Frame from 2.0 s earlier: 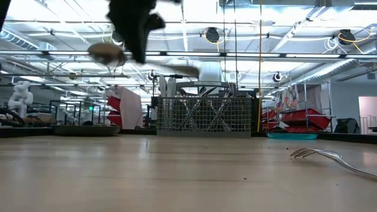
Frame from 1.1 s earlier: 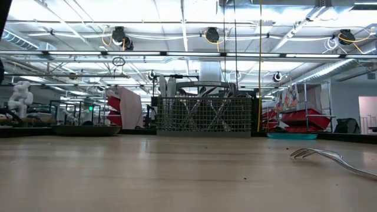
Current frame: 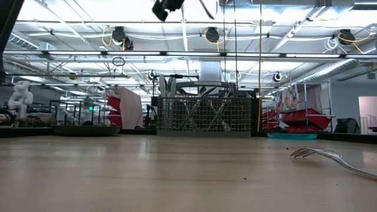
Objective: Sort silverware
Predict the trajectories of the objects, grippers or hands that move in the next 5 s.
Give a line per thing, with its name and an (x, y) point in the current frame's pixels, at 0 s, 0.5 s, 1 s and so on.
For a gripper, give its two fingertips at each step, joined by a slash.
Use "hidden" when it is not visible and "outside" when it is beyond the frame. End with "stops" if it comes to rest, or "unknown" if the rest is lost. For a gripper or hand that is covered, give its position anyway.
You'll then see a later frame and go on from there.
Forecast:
metal spoon: (201, 2) (223, 2) hidden hidden hidden hidden hidden hidden hidden (192, 42) (197, 40)
robot's left gripper: outside outside outside outside outside outside outside outside outside (139, 7)/outside (140, 12)/outside
robot's right gripper: outside outside outside outside outside outside outside outside (224, 15)/(224, 15) (190, 32)/(190, 32) (190, 16)/(190, 16)

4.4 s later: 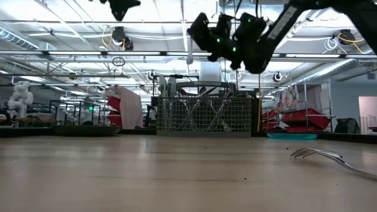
metal spoon: (191, 42) (196, 40) (201, 38) (203, 33) (191, 17) (187, 15) (184, 16) (183, 16) (182, 16) (180, 22) (178, 33)
robot's left gripper: (139, 2)/outside (139, 9)/outside (140, 19)/(138, 3) (148, 24)/(148, 10) (178, 26)/(177, 11) (182, 31)/(182, 17) (182, 29)/(182, 14) (189, 26)/(189, 12) (189, 19)/(188, 15) (188, 26)/(188, 26) (184, 36)/(184, 36)
robot's right gripper: (190, 27)/(190, 27) (191, 25)/(191, 25) (188, 37)/(188, 37) (199, 20)/(199, 20) outside outside outside outside outside outside (171, 5)/(173, 10)

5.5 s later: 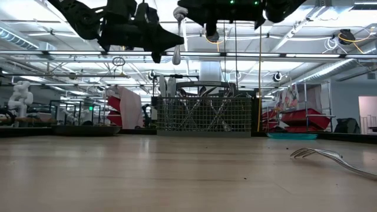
metal spoon: (178, 34) (179, 32) (179, 31) (178, 33) (192, 38) (190, 59) (187, 70) (191, 82) (188, 98) (190, 104) (192, 108)
robot's left gripper: (183, 41)/(183, 40) (184, 37)/(184, 37) (184, 37)/(184, 37) (183, 46)/(182, 38) (177, 62)/(178, 50) (169, 54)/(170, 42) (153, 34)/(152, 22) (148, 34)/(147, 23) (148, 39)/(147, 28) (147, 40)/(147, 30) (147, 42)/(146, 31)
robot's right gripper: outside/(180, 8) outside/(183, 5) outside/(183, 0) (182, 1)/(182, 1) (190, 19)/(190, 19) (190, 33)/(190, 33) (186, 38)/(186, 38) (194, 53)/(194, 53) (191, 75)/(191, 75) (178, 77)/(181, 82) (185, 67)/(191, 70)

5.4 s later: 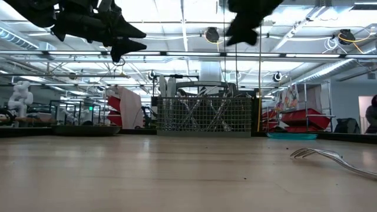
metal fork: (340, 162) (340, 162) (339, 161) (338, 159) (325, 147) (262, 90) (212, 47) (213, 60) (227, 76) (224, 81) (217, 96)
robot's right gripper: (218, 35)/(220, 43) (270, 28)/(277, 40) (319, 73)/(339, 93) (326, 160)/(349, 167) (317, 167)/(317, 167) (231, 65)/(231, 65) (203, 39)/(203, 39) (219, 43)/(219, 43) (230, 64)/(230, 64) (222, 68)/(222, 68) (213, 83)/(213, 83)

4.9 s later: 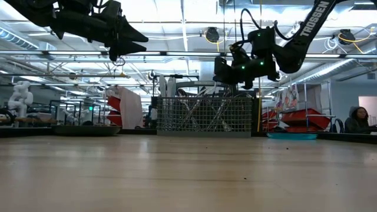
metal fork: (215, 94) (223, 104) (224, 103) (221, 100) (215, 94) (219, 97) (223, 104) (223, 107) stops
robot's left gripper: (146, 48)/(148, 39) (146, 49)/(148, 40) (146, 50)/(148, 41) (146, 50)/(148, 41) (146, 50)/(148, 41) (146, 50)/(148, 41) (145, 51)/(148, 42) (143, 5)/outside outside (95, 6)/outside (97, 32)/(95, 29)
robot's right gripper: (213, 80)/(213, 80) (212, 86)/(216, 88) (211, 81)/(216, 84) (208, 84)/(209, 84) (209, 74)/(209, 74) (215, 78)/(215, 78) (213, 82)/(215, 83) (208, 26)/(212, 32) outside outside/(303, 4) (313, 2)/(303, 12)

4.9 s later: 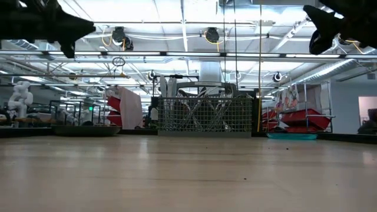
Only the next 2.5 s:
robot's left gripper: (95, 29)/(93, 25) (98, 38)/(98, 37) stops
robot's right gripper: outside/(305, 5) (297, 51)/(292, 58) (294, 56)/(290, 63) stops

